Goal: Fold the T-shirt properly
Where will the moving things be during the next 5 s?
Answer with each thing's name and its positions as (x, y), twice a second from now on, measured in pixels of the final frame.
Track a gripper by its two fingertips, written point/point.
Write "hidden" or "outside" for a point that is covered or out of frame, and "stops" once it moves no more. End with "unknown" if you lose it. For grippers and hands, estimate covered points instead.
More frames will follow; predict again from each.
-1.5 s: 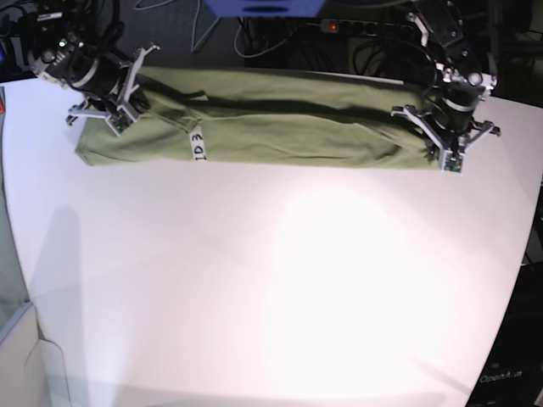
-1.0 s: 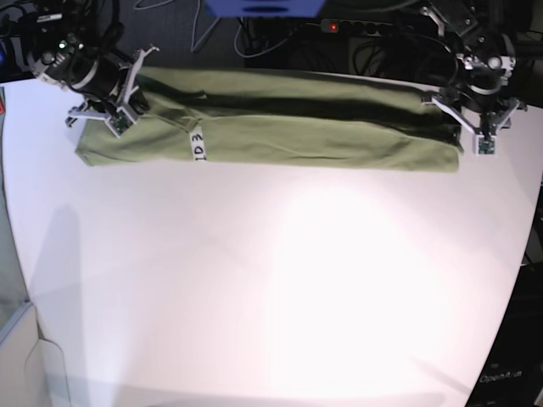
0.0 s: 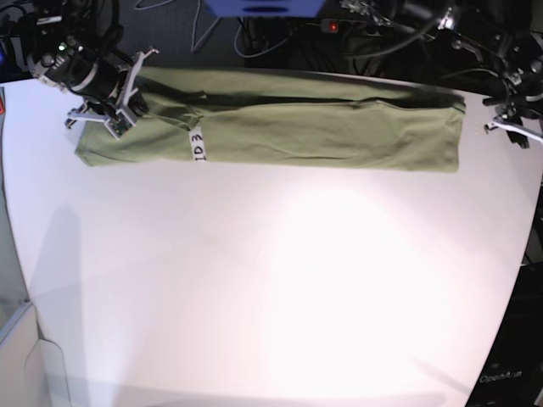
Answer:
green T-shirt: (271, 121) (272, 123) (273, 125) (273, 124) (272, 125) (272, 125) (272, 129) (267, 150) (259, 169) (263, 164) (264, 166)
robot's left gripper: (541, 135)/(522, 143) (473, 159)/(471, 159) (447, 163)/(446, 162) (445, 166)/(443, 166) (446, 166)/(444, 166) (445, 166)/(443, 166) (444, 165)/(443, 165) (435, 181)/(434, 181) (421, 189)/(420, 189) (456, 183)/(451, 182) (487, 169)/(457, 169)
robot's right gripper: (148, 115)/(146, 116) (148, 115)/(146, 116) (145, 115)/(143, 117) (141, 110)/(138, 113) (140, 95)/(111, 117) (106, 122)/(91, 131) (110, 133)/(109, 134) (103, 170)/(103, 170) (102, 186)/(101, 186) (103, 186)/(102, 186) (111, 188)/(110, 188)

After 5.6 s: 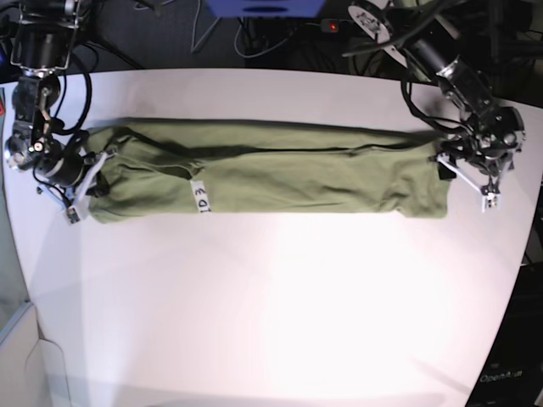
green T-shirt: (265, 170) (271, 170) (271, 170) (271, 172) (273, 174) (272, 175) (255, 175) (234, 175) (229, 175) (227, 175) (223, 175)
robot's left gripper: (474, 169)/(442, 171) (487, 161)/(454, 163) (478, 178)/(445, 181) (461, 180)/(430, 183) (444, 183)/(440, 183) (446, 200)/(441, 200) (390, 212)/(386, 210) (321, 213)/(316, 211) (295, 194)/(290, 192) (288, 202)/(284, 200) (259, 194)/(254, 192)

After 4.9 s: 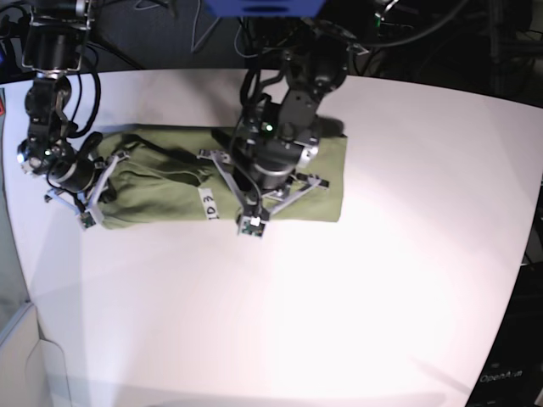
green T-shirt: (223, 175) (223, 174) (223, 174) (222, 172) (218, 166) (216, 165) (216, 165) (216, 165) (216, 165) (216, 168) (217, 170)
robot's left gripper: (259, 197)/(254, 195) (278, 213)/(232, 200) (308, 201)/(306, 201) (319, 177)/(316, 177) (325, 179)/(323, 179) (324, 179)/(322, 179) (324, 175)/(322, 175) stops
robot's right gripper: (120, 190)/(119, 191) (120, 190)/(119, 191) (122, 190)/(121, 191) (121, 190)/(121, 191) (113, 178)/(112, 178) (66, 174)/(65, 175) (94, 145)/(59, 149) (110, 144)/(64, 147) (111, 148)/(64, 151) (110, 149)/(80, 150) (109, 161)/(107, 161)

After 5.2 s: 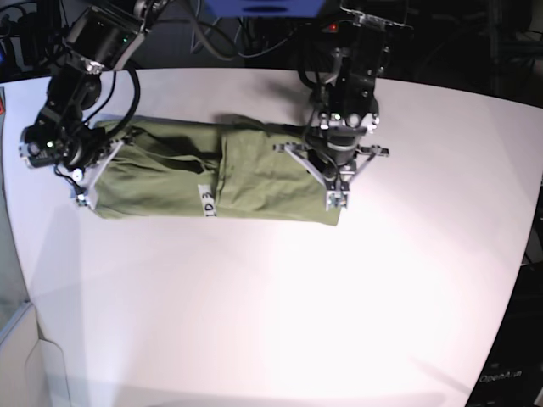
green T-shirt: (217, 171) (232, 174) (247, 176) (262, 176) (268, 176) (270, 176) (271, 176) (271, 176) (276, 176) stops
robot's left gripper: (321, 172)/(319, 172) (321, 172)/(319, 172) (319, 172)/(317, 172) (318, 173)/(316, 172) (315, 173)/(313, 172) (313, 164)/(311, 164) (351, 188)/(348, 188) (374, 170)/(371, 170) (386, 156)/(384, 156) (378, 163)/(376, 163) (374, 167)/(372, 167)
robot's right gripper: (109, 159)/(107, 159) (133, 191)/(131, 192) (226, 187)/(224, 189) (277, 173)/(275, 175) (291, 175)/(290, 177) (308, 178)/(307, 180) (304, 180)/(303, 182) (300, 178)/(299, 180) (308, 187)/(307, 190) (331, 172)/(330, 174) (320, 152)/(320, 154)

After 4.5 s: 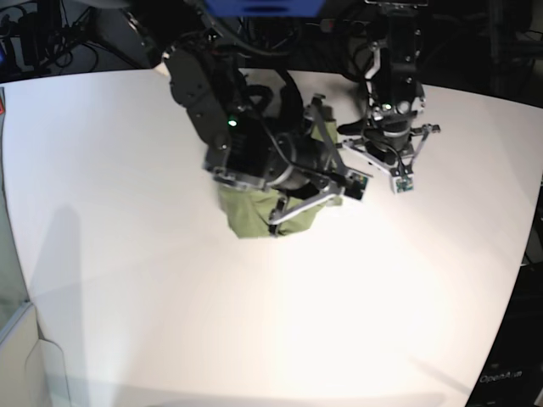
green T-shirt: (278, 175) (278, 174) (278, 173) (278, 172) (279, 172) (281, 171) (282, 171) (289, 169) (296, 167) (301, 167) (303, 168)
robot's left gripper: (378, 163)/(376, 163) (374, 167)/(372, 167) (372, 167)/(370, 167) (372, 166)/(370, 166) (372, 161)/(370, 161) (372, 161)/(370, 161) (372, 161)/(370, 161) (372, 161)/(370, 162) (371, 162)/(369, 162) (363, 162)/(361, 162) (363, 162)/(361, 163)
robot's right gripper: (331, 172)/(330, 174) (320, 152)/(320, 154) (320, 126)/(306, 165) (319, 144)/(304, 187) (300, 186)/(286, 229) (314, 186)/(300, 225) (309, 187)/(298, 218) (317, 191)/(317, 194) (332, 171)/(332, 174) (345, 173)/(344, 175) (351, 168)/(343, 195)

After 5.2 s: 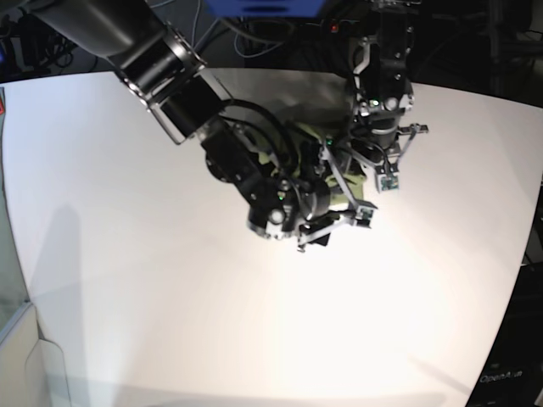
robot's left gripper: (363, 162)/(361, 162) (365, 161)/(363, 161) (367, 140)/(365, 141) (370, 138)/(368, 138) (364, 142)/(362, 142) (360, 159)/(358, 159) (355, 162)/(353, 162) (355, 146)/(353, 145) stops
robot's right gripper: (351, 169)/(338, 208) (342, 184)/(330, 226) (340, 164)/(328, 206) (326, 169)/(315, 213) (288, 172)/(274, 216) (277, 137)/(258, 178) (284, 137)/(263, 174) (309, 152)/(287, 185) (293, 132)/(273, 170) (287, 161)/(283, 168) (291, 151)/(290, 154)

